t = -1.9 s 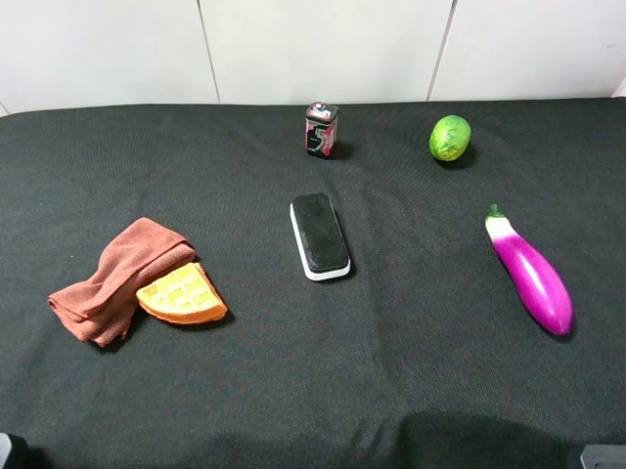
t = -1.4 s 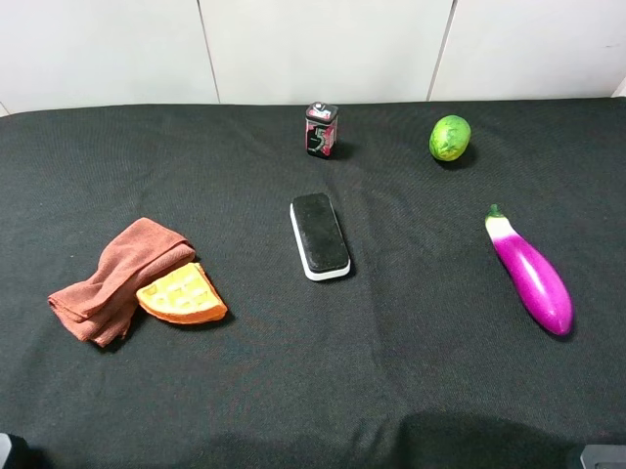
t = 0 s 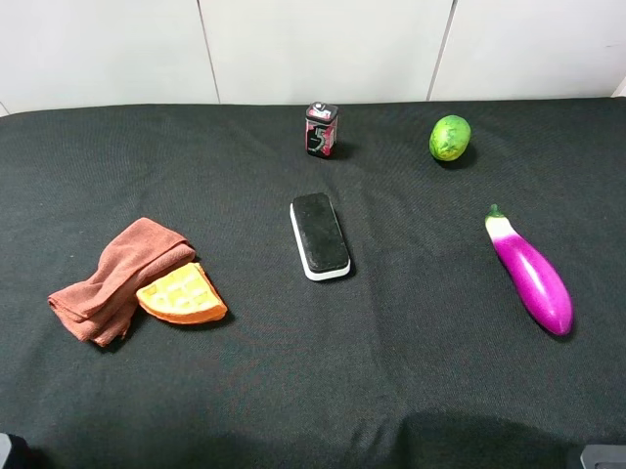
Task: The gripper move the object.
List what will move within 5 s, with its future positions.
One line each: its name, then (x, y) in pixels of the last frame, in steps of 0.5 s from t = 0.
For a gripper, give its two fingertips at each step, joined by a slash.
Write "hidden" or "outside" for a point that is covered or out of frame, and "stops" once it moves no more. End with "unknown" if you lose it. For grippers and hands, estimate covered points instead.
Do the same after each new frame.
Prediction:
black robot gripper: outside outside (0, 174)/(48, 164) (6, 163)/(74, 155) (27, 170)/(97, 163) (56, 173)/(124, 166) (105, 185)/(172, 180) (159, 200)/(224, 199) (207, 213)/(270, 214) (239, 220)/(300, 220) (271, 226)/(331, 225)

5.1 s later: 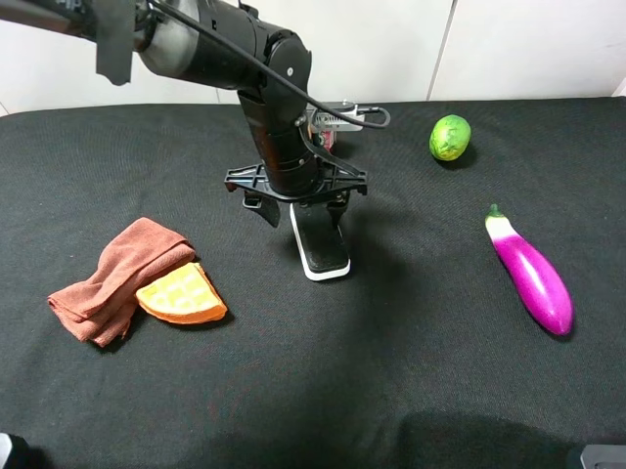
black robot gripper: (276, 227)/(335, 226) (280, 230)/(336, 231) (283, 231)/(338, 232) (286, 230)/(341, 232) (289, 229)/(344, 229) (290, 229)/(345, 229) (290, 233)/(344, 232) (290, 236)/(343, 234) (291, 236)/(343, 234) (295, 234)/(342, 232) (298, 226)/(346, 224)

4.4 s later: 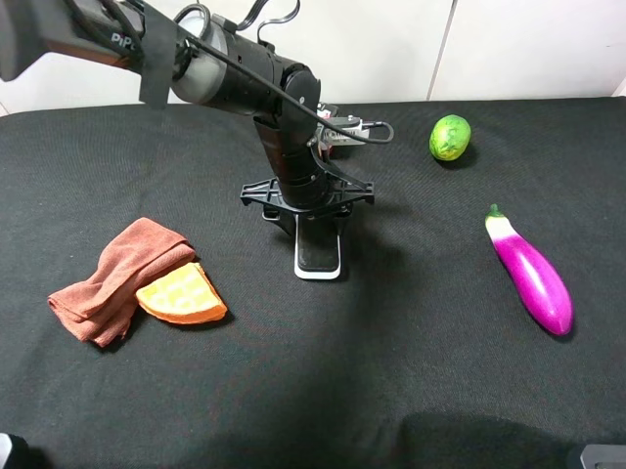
black and white board eraser: (318, 236) (322, 230) (326, 224) (330, 218) (329, 216) (319, 175) (313, 163) (296, 152) (263, 132) (237, 115) (224, 107)
black robot gripper: (293, 236)/(340, 234) (297, 228)/(345, 226) (301, 220)/(349, 218) (305, 212)/(354, 210) (303, 210)/(352, 208) (292, 172)/(344, 170) (285, 162)/(337, 159) (268, 151)/(321, 148) (236, 131)/(289, 127) (210, 117)/(261, 111) (196, 107)/(247, 103)

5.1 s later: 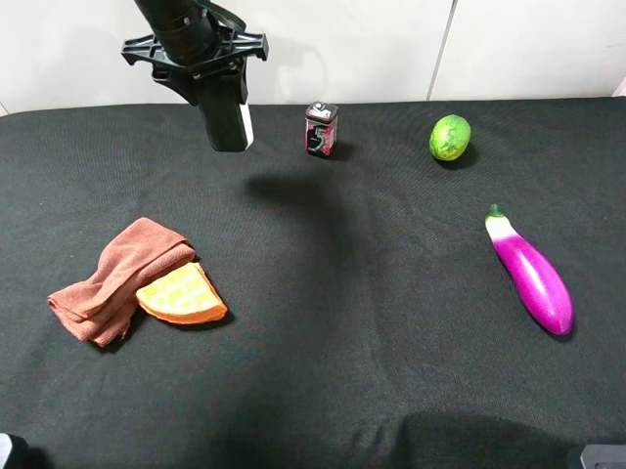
black and white board eraser: (222, 106) (227, 110) (236, 118) (244, 125) (247, 130) (250, 135) (252, 136) (256, 136) stops
black robot gripper: (195, 106)/(246, 102) (200, 110)/(250, 106) (210, 117)/(258, 113) (218, 123)/(264, 120) (222, 127)/(267, 124) (226, 131)/(270, 128) (229, 131)/(272, 129) (233, 130)/(275, 128) (234, 129)/(276, 128) (233, 133)/(275, 134) (231, 137)/(275, 138)

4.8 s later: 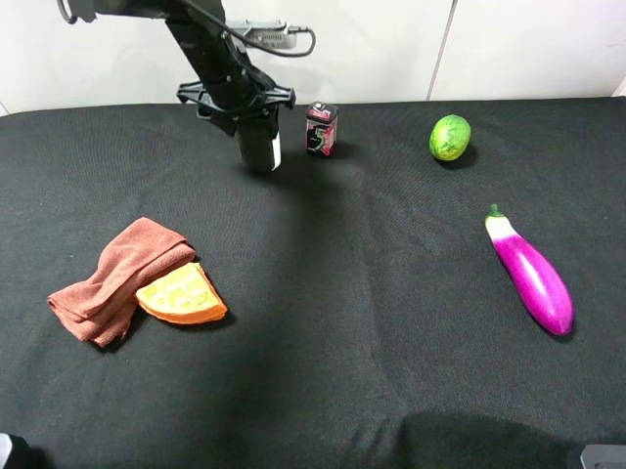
black and white board eraser: (257, 137) (260, 132) (263, 128) (266, 123) stops
black robot gripper: (232, 136)/(275, 137) (230, 138)/(275, 140) (228, 140)/(275, 143) (226, 143)/(275, 146) (223, 137)/(273, 141) (220, 132)/(271, 135) (194, 77)/(253, 81) (84, 101)/(155, 105) outside outside outside

